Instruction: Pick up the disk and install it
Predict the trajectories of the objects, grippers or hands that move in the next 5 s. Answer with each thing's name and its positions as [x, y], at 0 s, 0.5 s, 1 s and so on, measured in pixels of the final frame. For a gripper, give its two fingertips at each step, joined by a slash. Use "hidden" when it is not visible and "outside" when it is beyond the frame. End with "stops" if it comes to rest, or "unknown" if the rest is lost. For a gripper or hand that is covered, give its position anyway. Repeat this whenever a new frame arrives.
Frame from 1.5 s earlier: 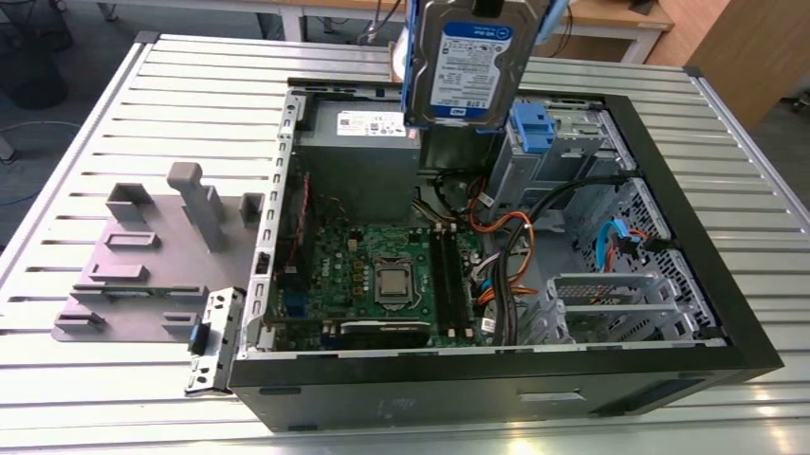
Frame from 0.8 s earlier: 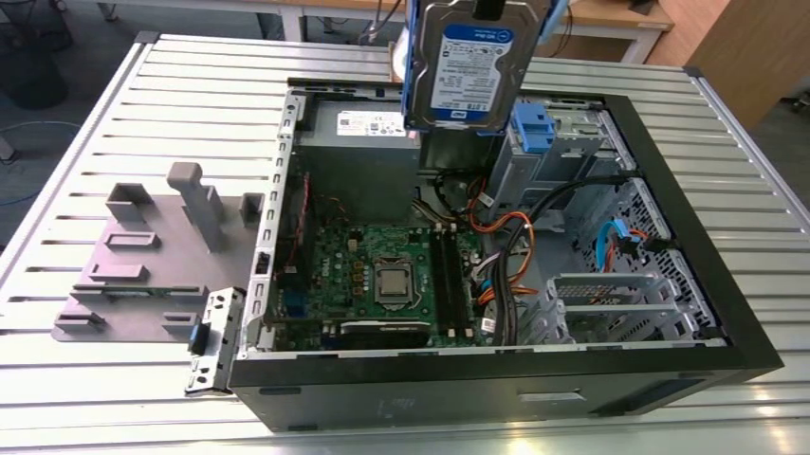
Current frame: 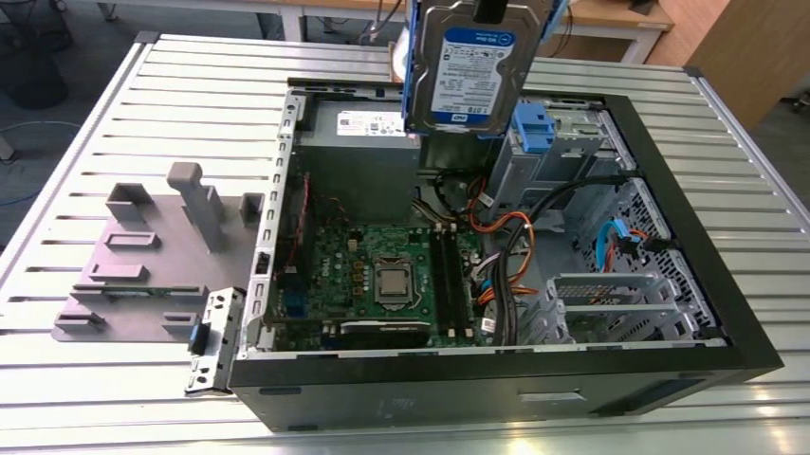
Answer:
hard drive in blue caddy: [472, 63] [473, 65] [473, 67] [474, 70] [475, 73] [476, 76] [477, 79] [478, 82] [479, 86] [480, 90] [481, 95]
gripper: [482, 2]/[486, 19] [483, 3]/[486, 21] [484, 5]/[487, 22] [484, 7]/[488, 25] [485, 10]/[489, 28] [486, 13]/[490, 31] [487, 16]/[491, 34] [488, 19]/[492, 38] [489, 22]/[493, 41] [491, 27]/[495, 46] [492, 31]/[496, 51]

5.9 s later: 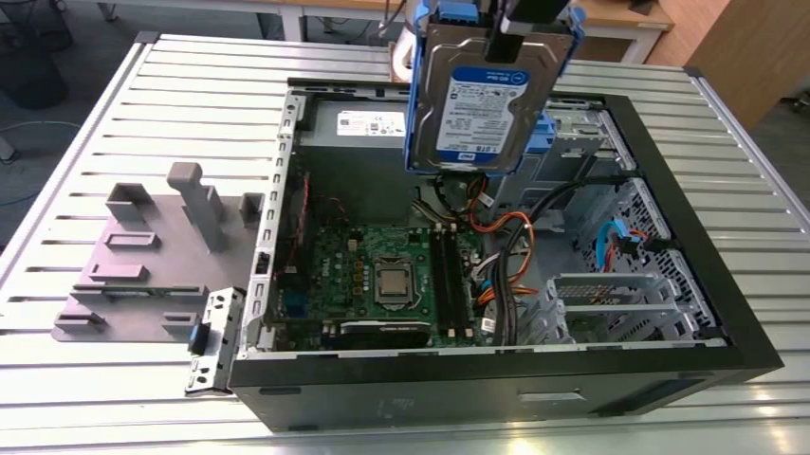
hard drive in blue caddy: [483, 102] [485, 106] [485, 109] [486, 112] [487, 115] [488, 116] [488, 118] [488, 120] stops
gripper: [494, 36]/[498, 57] [495, 39]/[499, 60] [496, 43]/[501, 64] [497, 46]/[502, 68] [498, 48]/[502, 70] [498, 48]/[503, 70] [498, 48]/[503, 70] [499, 51]/[504, 73] [500, 54]/[505, 76] stops

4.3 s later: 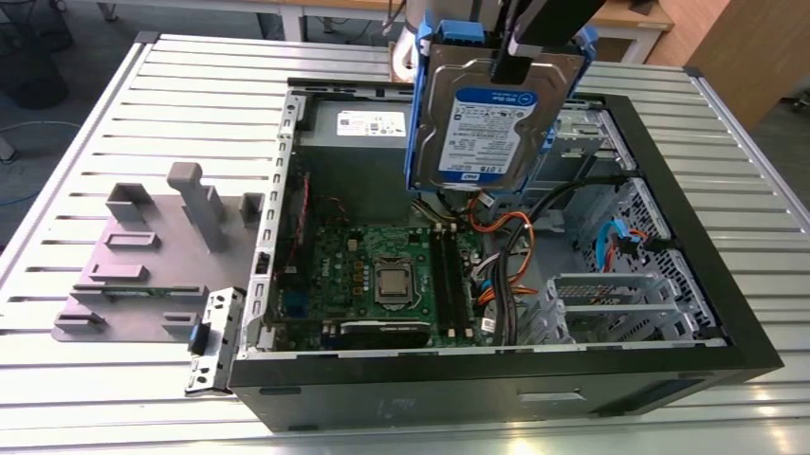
hard drive in blue caddy: [489, 123] [489, 125] [490, 126] [491, 129] [491, 131] [492, 134] [492, 136] [493, 139] [494, 142] stops
gripper: [500, 55]/[505, 78] [501, 57]/[506, 80] [501, 59]/[507, 82] [502, 61]/[507, 84] [503, 64]/[508, 87] [504, 66]/[509, 90] [505, 68]/[510, 92] [506, 71]/[511, 95] [506, 74]/[512, 98] [507, 76]/[513, 101] [508, 79]/[514, 105]

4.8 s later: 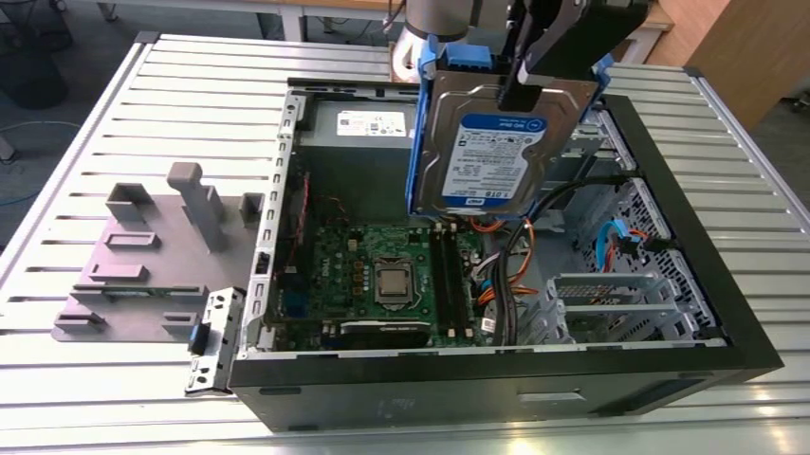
hard drive in blue caddy: [495, 147] [496, 149] [496, 152] [497, 155] [498, 157] [498, 159] [498, 161] [498, 163] [501, 166] [508, 169] [515, 173]
gripper: [508, 78]/[514, 103] [509, 81]/[515, 107] [510, 84]/[516, 110] [511, 86]/[516, 112] [511, 88]/[517, 115] [512, 89]/[518, 116] [512, 90]/[518, 117] [512, 92]/[518, 118] [511, 99]/[516, 125] [512, 105]/[518, 132] [527, 107]/[534, 134]

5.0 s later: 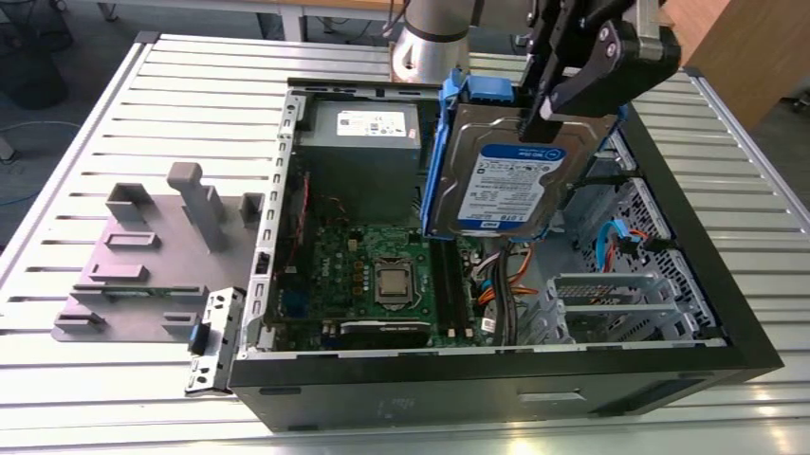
hard drive in blue caddy: [515, 173] [522, 179] [529, 186] [536, 192] [540, 204] [543, 216] [546, 226] [562, 230] [582, 231] [604, 231] [628, 232]
gripper: [527, 107]/[534, 134] [543, 108]/[550, 135] [547, 115]/[554, 142] [552, 126]/[560, 155] [556, 140]/[565, 170] [561, 153]/[569, 185] [564, 163]/[573, 195] [579, 167]/[588, 199] [602, 169]/[613, 201] [626, 170]/[638, 202] [650, 171]/[663, 202]

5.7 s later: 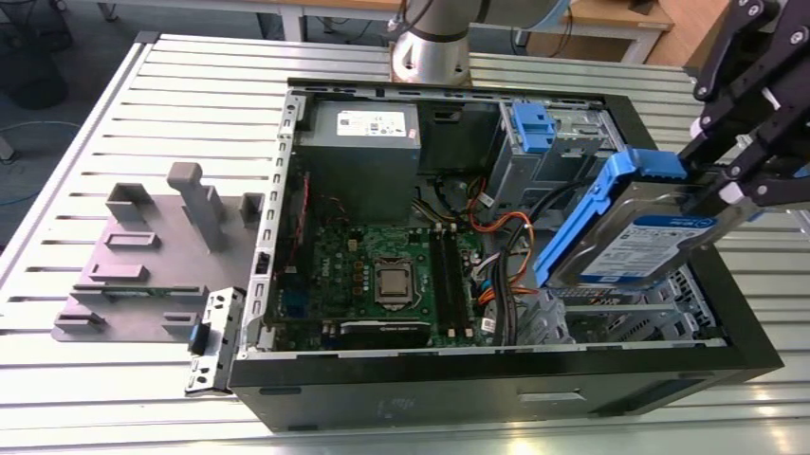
hard drive in blue caddy: [654, 234] [668, 234] [678, 235] [679, 237] [679, 239] [679, 241] stops
gripper: [680, 172]/[695, 203] [697, 173]/[712, 204] [704, 175]/[720, 206] [704, 176]/[720, 206] [706, 177]/[722, 208] [706, 181]/[722, 211] [705, 184]/[721, 214] stops

